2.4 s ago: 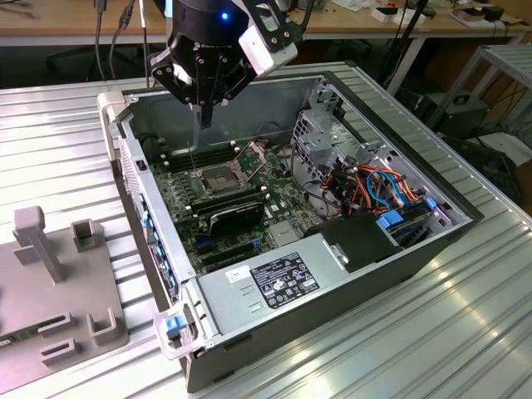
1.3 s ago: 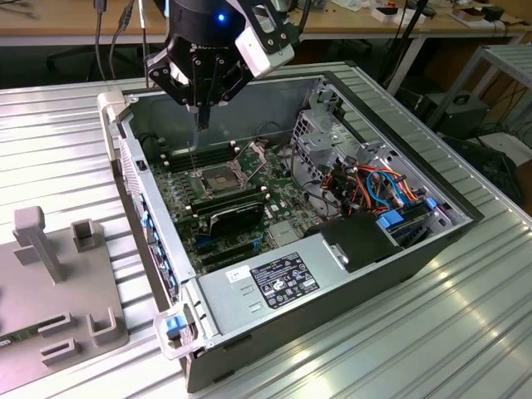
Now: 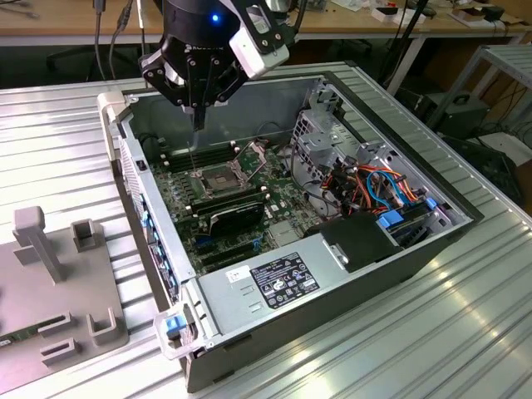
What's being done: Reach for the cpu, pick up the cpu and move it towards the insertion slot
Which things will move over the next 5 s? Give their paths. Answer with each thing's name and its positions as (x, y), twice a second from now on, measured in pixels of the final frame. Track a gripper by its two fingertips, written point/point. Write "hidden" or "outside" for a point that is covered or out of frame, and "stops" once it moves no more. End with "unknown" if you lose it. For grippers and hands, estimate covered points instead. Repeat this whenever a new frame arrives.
gripper: (198, 132)/(198, 132) (196, 132)/(195, 132) (193, 133)/(193, 133) (190, 133)/(190, 133) (188, 134)/(187, 134) (185, 134)/(185, 134) (183, 135)/(182, 135) (180, 135)/(180, 135) (177, 136)/(177, 136) (175, 136)/(174, 136) (172, 137)/(172, 137)

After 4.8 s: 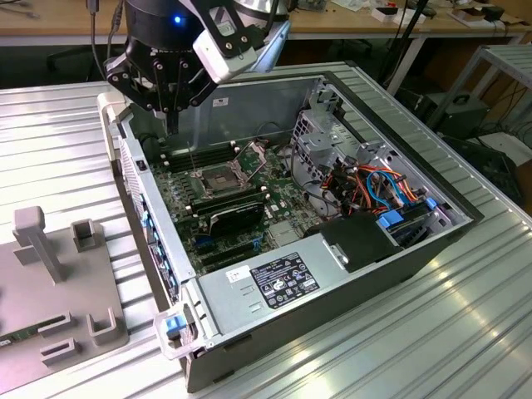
gripper: (173, 137)/(173, 137) (171, 137)/(171, 137) (169, 137)/(168, 137) (166, 138)/(166, 138) (164, 138)/(163, 138) (161, 139)/(160, 139) (157, 140)/(157, 140) (154, 140)/(154, 140) (152, 141)/(151, 141) (147, 141)/(147, 141) (145, 142)/(144, 142)

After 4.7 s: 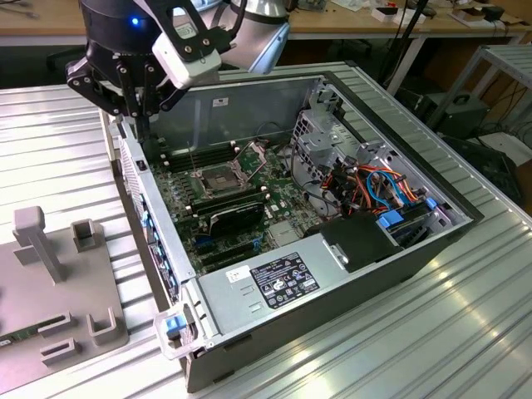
gripper: (146, 142)/(146, 142) (143, 142)/(143, 142) (141, 143)/(140, 143) (138, 143)/(138, 143) (135, 144)/(135, 144) (133, 144)/(132, 144) (129, 145)/(129, 145) (126, 145)/(126, 146) (122, 146)/(121, 146) (116, 147)/(115, 147) (106, 149)/(105, 149)

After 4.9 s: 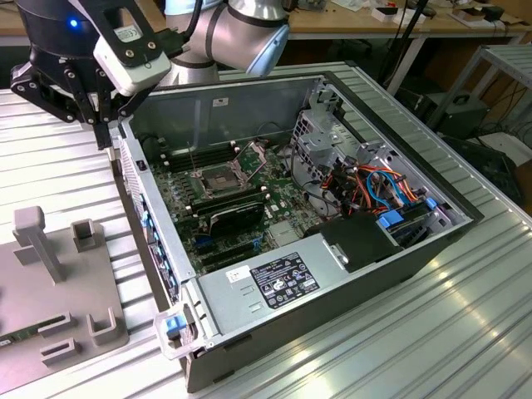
gripper: (107, 149)/(106, 149) (100, 150)/(100, 150) (94, 151)/(93, 151) (89, 152)/(88, 152) (88, 152)/(88, 152) (85, 153)/(84, 153) (76, 154)/(75, 154) (69, 155)/(68, 155) (59, 157)/(58, 157) (58, 157)/(57, 157) (40, 163)/(39, 163)

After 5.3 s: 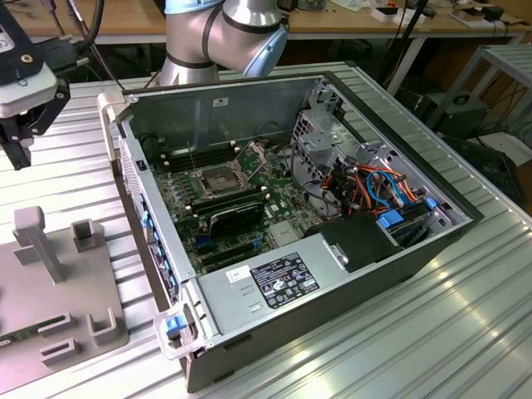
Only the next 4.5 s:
gripper: (26, 169)/(26, 169) outside outside outside outside outside outside outside outside outside

